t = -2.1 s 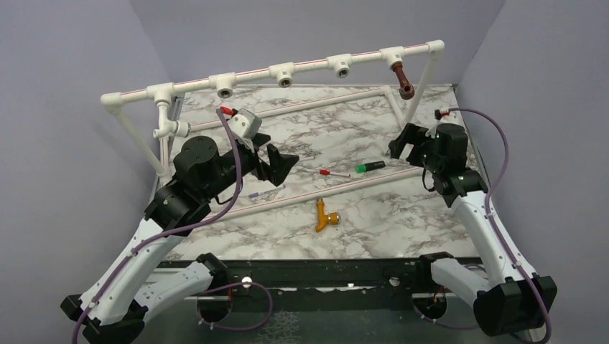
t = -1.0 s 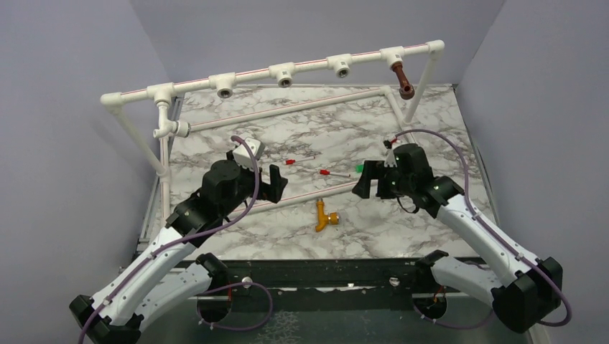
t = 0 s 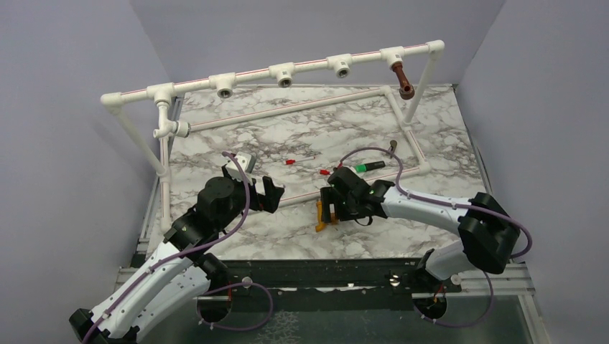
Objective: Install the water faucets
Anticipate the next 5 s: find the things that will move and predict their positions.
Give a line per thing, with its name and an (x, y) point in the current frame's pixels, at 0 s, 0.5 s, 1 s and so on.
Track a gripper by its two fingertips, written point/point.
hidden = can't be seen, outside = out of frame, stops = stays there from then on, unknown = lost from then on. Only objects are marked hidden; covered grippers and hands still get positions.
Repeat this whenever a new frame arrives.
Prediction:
orange faucet: (325, 217) (325, 217) (324, 217) (324, 217) (324, 218) (321, 215) (313, 208) (307, 213) stops
robot's left gripper: (258, 179)/(284, 188) (258, 179)/(284, 188) (259, 179)/(285, 189) (258, 179)/(284, 189) (257, 179)/(283, 188) (253, 179)/(281, 186) (270, 183)/(295, 189) (284, 200)/(302, 201) (292, 214)/(302, 214) (295, 216)/(301, 216) (297, 217)/(300, 217)
robot's right gripper: (323, 218)/(345, 216) (315, 221)/(339, 220) (315, 218)/(339, 219) (316, 219)/(340, 222) (317, 218)/(339, 220) (324, 217)/(346, 214) (316, 217)/(333, 203) (309, 222)/(316, 199) (306, 225)/(311, 201) stops

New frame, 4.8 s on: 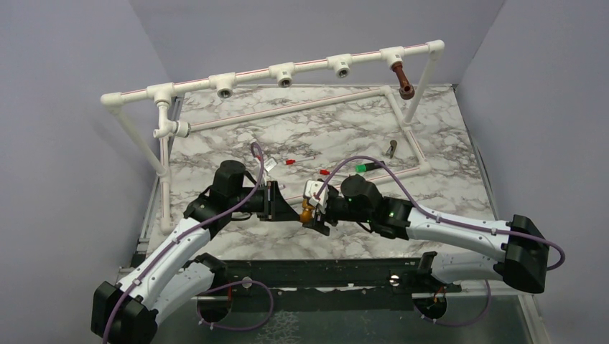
orange faucet: (305, 213) (305, 211) (304, 204) (304, 197) (304, 189) (304, 182) (304, 181) (305, 181) (307, 180) (315, 174) (329, 150)
robot's left gripper: (297, 217)/(300, 217) (297, 215)/(300, 216) (294, 207)/(297, 208) (294, 201)/(296, 202) (295, 195)/(296, 197) (296, 189)/(296, 192) (296, 187)/(296, 190) (296, 187)/(296, 190) (296, 187)/(296, 190) (293, 174)/(299, 185) (271, 135)/(294, 145)
robot's right gripper: (303, 223)/(308, 198) (305, 223)/(310, 198) (313, 219)/(324, 189) (316, 202)/(326, 184) (310, 202)/(310, 188) (309, 196)/(307, 186) (308, 194)/(307, 188) (308, 192)/(307, 186) (309, 190)/(309, 187) (318, 184)/(318, 181) (341, 152)/(344, 149)

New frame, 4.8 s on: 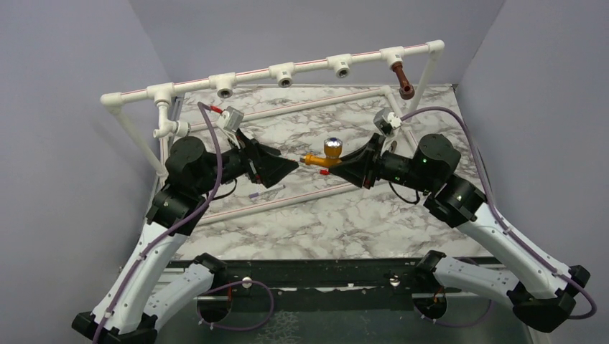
orange faucet: (326, 156) (334, 140) (339, 117) (364, 96) (376, 91) (387, 88) (391, 88) (386, 97) (364, 116) (341, 123) (340, 117)
white pipe frame with fittings: (275, 126) (275, 126) (275, 126) (275, 126) (280, 129) (286, 133) (290, 138) stops
robot's left gripper: (281, 151)/(297, 163) (249, 107)/(279, 117) (217, 64)/(254, 67) (197, 39)/(233, 37) (177, 47)/(209, 43) (192, 71)/(218, 68) (201, 86)/(227, 84) (207, 96)/(232, 93) (208, 95)/(234, 91) (200, 92)/(231, 86) (207, 84)/(238, 82)
robot's right gripper: (331, 165)/(333, 162) (345, 149)/(349, 146) (341, 127)/(345, 125) (365, 104)/(369, 103) (376, 97)/(380, 97) (390, 95)/(394, 94) (394, 94)/(398, 94) (380, 110)/(384, 110) (363, 130)/(366, 128) (343, 132)/(346, 130) (343, 124)/(347, 121)

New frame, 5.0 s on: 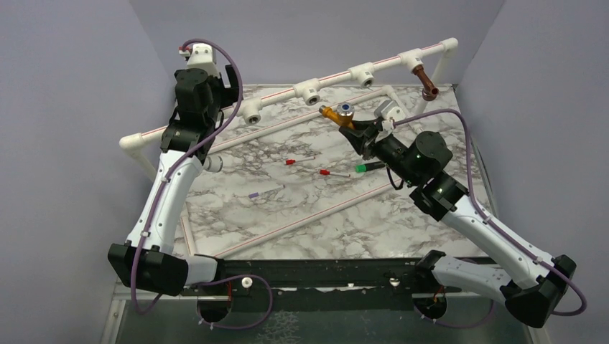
orange faucet: (341, 117) (336, 116) (332, 115) (328, 115) (324, 116) (320, 117) (320, 115) (321, 113) stops
robot's right gripper: (343, 125)/(347, 121) (335, 126)/(339, 122) (333, 123)/(337, 120) (331, 122)/(336, 119) (329, 122)/(334, 119) (324, 125)/(328, 121) stops

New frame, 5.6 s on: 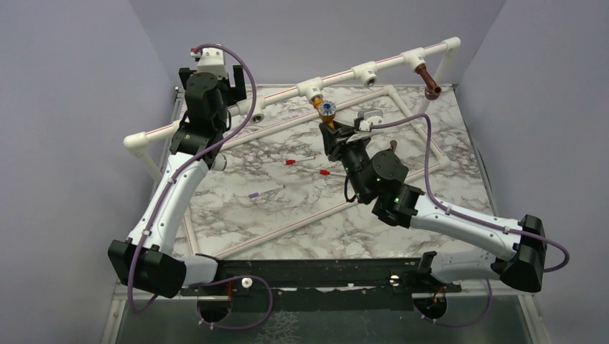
orange faucet: (325, 112) (332, 111) (337, 109) (340, 109) (340, 115) (339, 117) (336, 115) (332, 114) stops
robot's right gripper: (326, 120)/(333, 119) (330, 119)/(337, 118) (338, 111)/(344, 111) (341, 117)/(346, 117) (338, 123)/(343, 121) (337, 125)/(344, 122) (332, 123)/(339, 120) (331, 122)/(337, 119) stops

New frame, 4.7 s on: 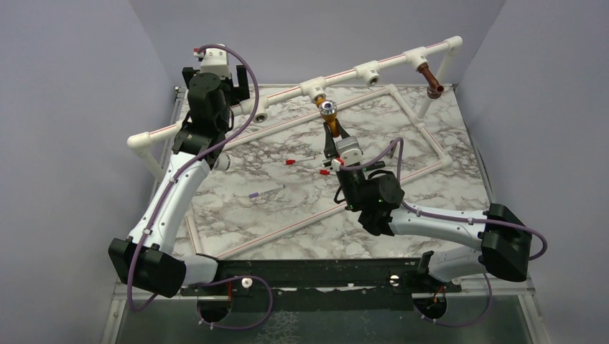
robot's right gripper: (326, 120)/(333, 118) (327, 118)/(334, 117) (326, 117)/(332, 117) (328, 116)/(332, 118) (331, 116)/(333, 119) (330, 116)/(330, 120) (329, 116)/(329, 120) (329, 115)/(329, 125) (331, 117)/(335, 133) (357, 124)/(375, 128) (352, 142)/(383, 118)

